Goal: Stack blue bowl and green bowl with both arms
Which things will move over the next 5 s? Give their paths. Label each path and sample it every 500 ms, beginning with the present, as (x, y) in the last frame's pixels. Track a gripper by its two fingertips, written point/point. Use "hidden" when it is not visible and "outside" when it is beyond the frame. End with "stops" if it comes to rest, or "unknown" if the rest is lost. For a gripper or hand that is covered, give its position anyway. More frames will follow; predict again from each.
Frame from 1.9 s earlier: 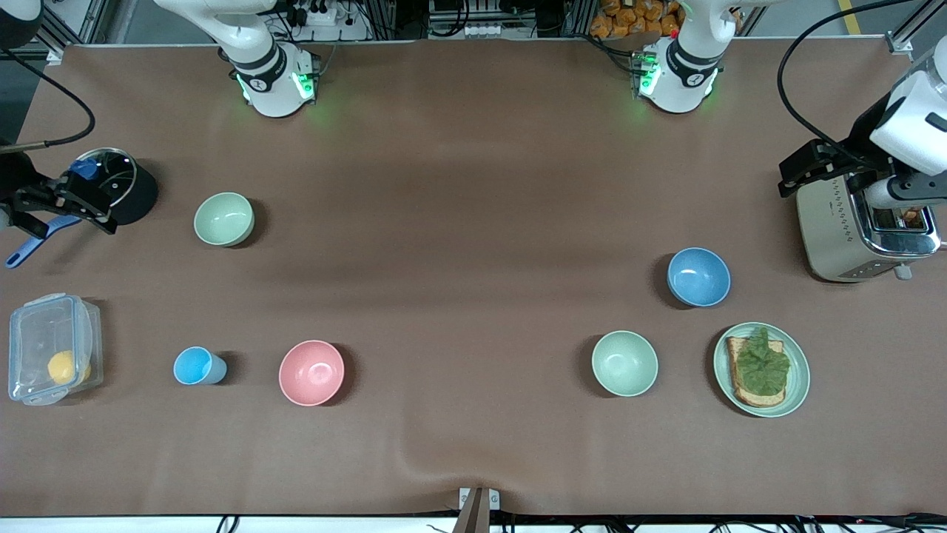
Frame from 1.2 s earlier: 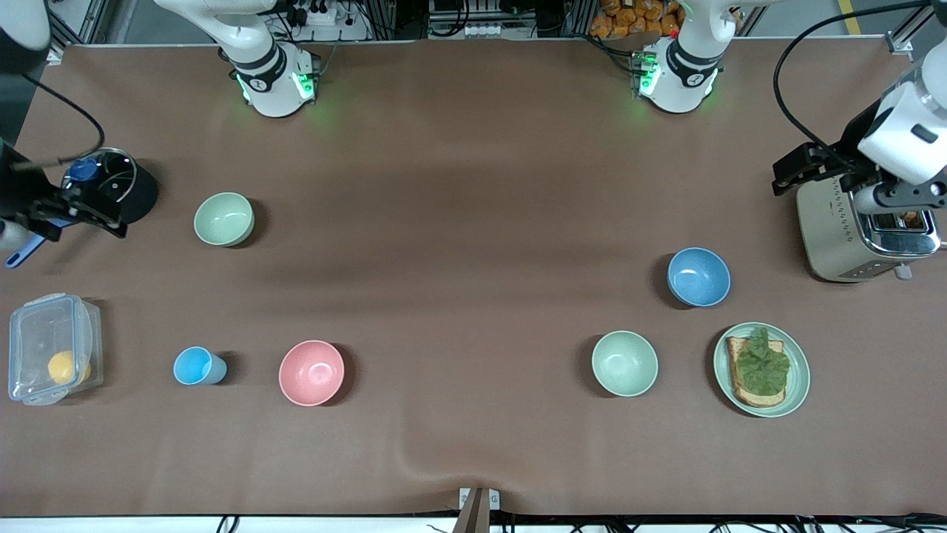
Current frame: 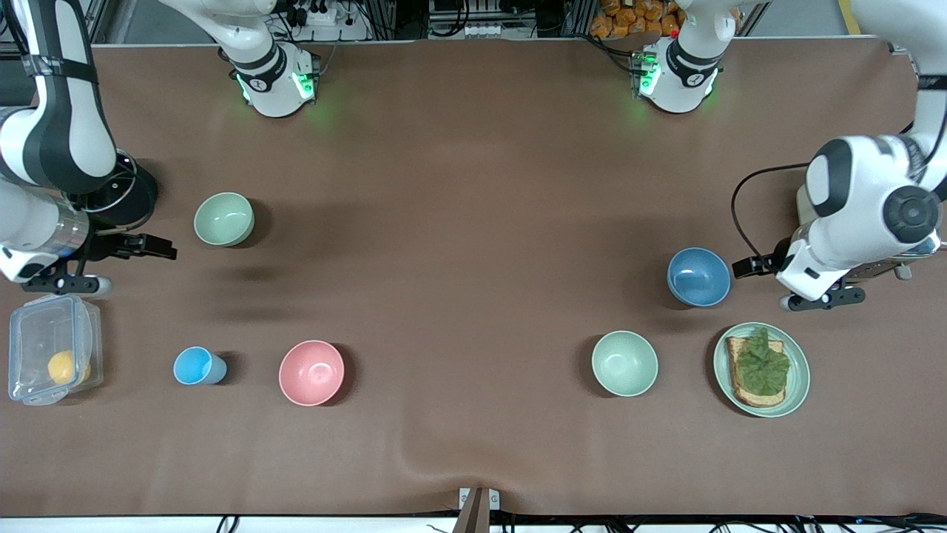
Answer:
green bowl: (223, 219) (223, 219) (223, 219) (223, 219) (223, 219) (225, 224) (239, 229) (268, 233) (330, 231) (415, 236) (466, 248)
robot's left gripper: (738, 275)/(781, 269) (720, 278)/(759, 273) (719, 280)/(751, 275) (718, 279)/(745, 275) (721, 279)/(737, 277) (727, 280)/(729, 279) (732, 289)/(734, 289) (739, 292)/(741, 292) stops
robot's right gripper: (129, 254)/(172, 255) (157, 252)/(195, 249) (167, 245)/(202, 238) (172, 239)/(204, 230) (189, 234)/(205, 230) (196, 234)/(204, 232) (206, 233)/(207, 233) (238, 234)/(240, 234) (305, 224)/(307, 225) (390, 220)/(392, 221) (450, 236)/(451, 237)

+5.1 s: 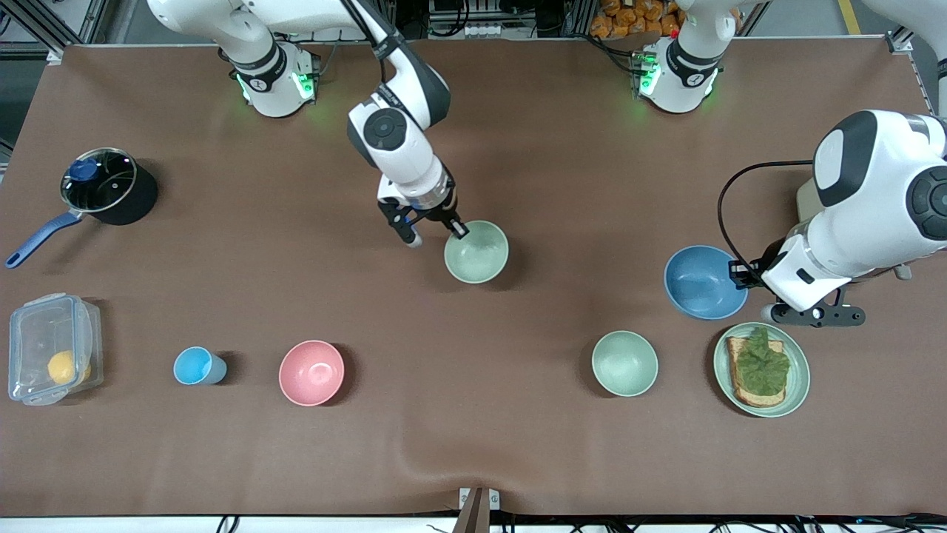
green bowl: (476, 252) (485, 249) (493, 247) (498, 244) stops
blue bowl: (706, 283) (697, 280) (689, 278) (683, 276) (676, 275) (661, 272) (648, 271) (627, 266) (599, 262) (575, 263) (551, 265)
robot's left gripper: (739, 285)/(742, 285) (731, 281)/(734, 281) (722, 279)/(725, 279) (717, 277)/(719, 277) (710, 276)/(712, 276) (694, 274)/(697, 274) (681, 272)/(683, 272) (659, 266)/(661, 266) (629, 260)/(632, 260) (607, 259)/(609, 259) (580, 260)/(582, 260)
robot's right gripper: (458, 234)/(459, 235) (472, 225)/(473, 227) (480, 229)/(481, 230) (485, 224)/(486, 225) (484, 223)/(485, 225) (486, 223)/(487, 225) (480, 216)/(492, 235) (457, 219)/(471, 251) (445, 231)/(456, 265) (448, 232)/(458, 266) (439, 241)/(444, 277)

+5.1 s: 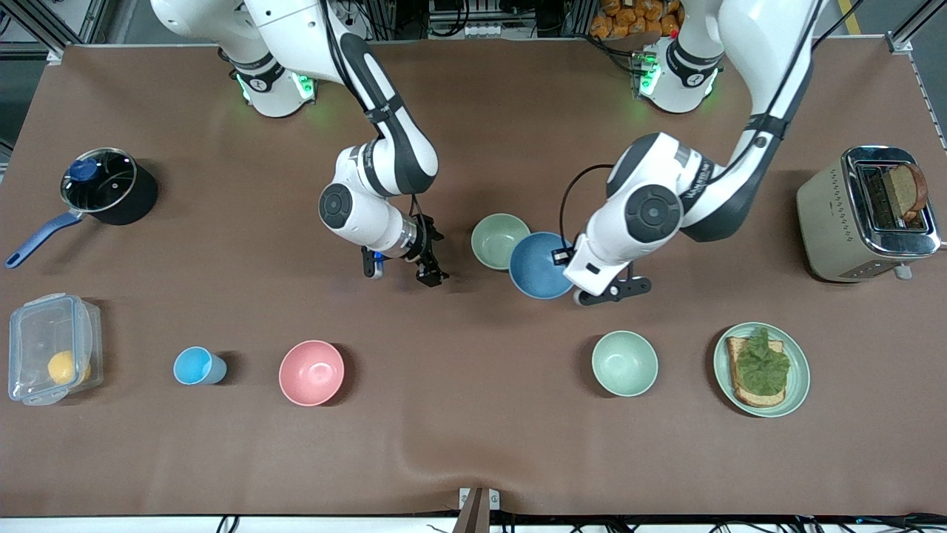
blue bowl: (545, 265) (527, 256) (511, 250) (503, 245) stops
robot's left gripper: (572, 259)/(574, 259) (553, 248)/(555, 248) (538, 242)/(540, 242) (529, 237)/(532, 236) (529, 235)/(531, 234) (527, 234)/(529, 233) (524, 230)/(526, 230) (523, 231)/(527, 230) (510, 238)/(539, 230) (522, 249)/(561, 238) (596, 247)/(641, 233)
robot's right gripper: (441, 240)/(445, 276) (450, 237)/(452, 273) (453, 237)/(454, 273) (456, 237)/(456, 273) (458, 235)/(459, 270) (458, 235)/(459, 270) (458, 235)/(459, 270) (458, 234)/(459, 270) (458, 234)/(459, 270) (444, 234)/(446, 271) (406, 223)/(414, 261)

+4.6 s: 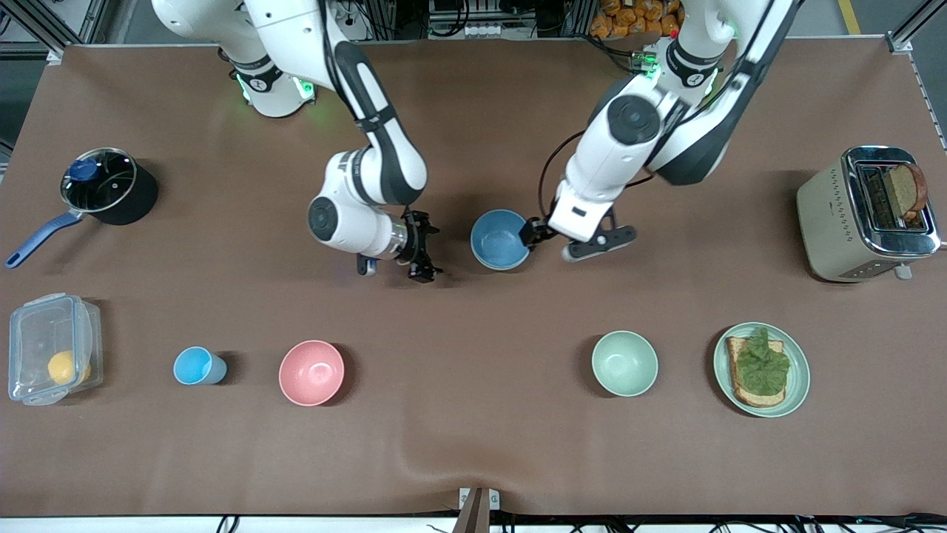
robot's left gripper: (533, 247)/(573, 235) (626, 248)/(673, 235) (722, 244)/(775, 231) (730, 239)/(784, 225) (736, 230)/(791, 215) (739, 226)/(795, 210) (756, 213)/(816, 201) (758, 208)/(820, 198) (759, 204)/(822, 195) (756, 203)/(818, 194) (751, 199)/(813, 191)
robot's right gripper: (435, 232)/(438, 269) (393, 222)/(403, 260) (331, 215)/(348, 254) (264, 210)/(287, 247) (186, 216)/(218, 243) (146, 216)/(185, 235) (120, 215)/(163, 229) (105, 211)/(149, 224) (98, 210)/(145, 223) (96, 210)/(142, 223) (88, 209)/(139, 220)

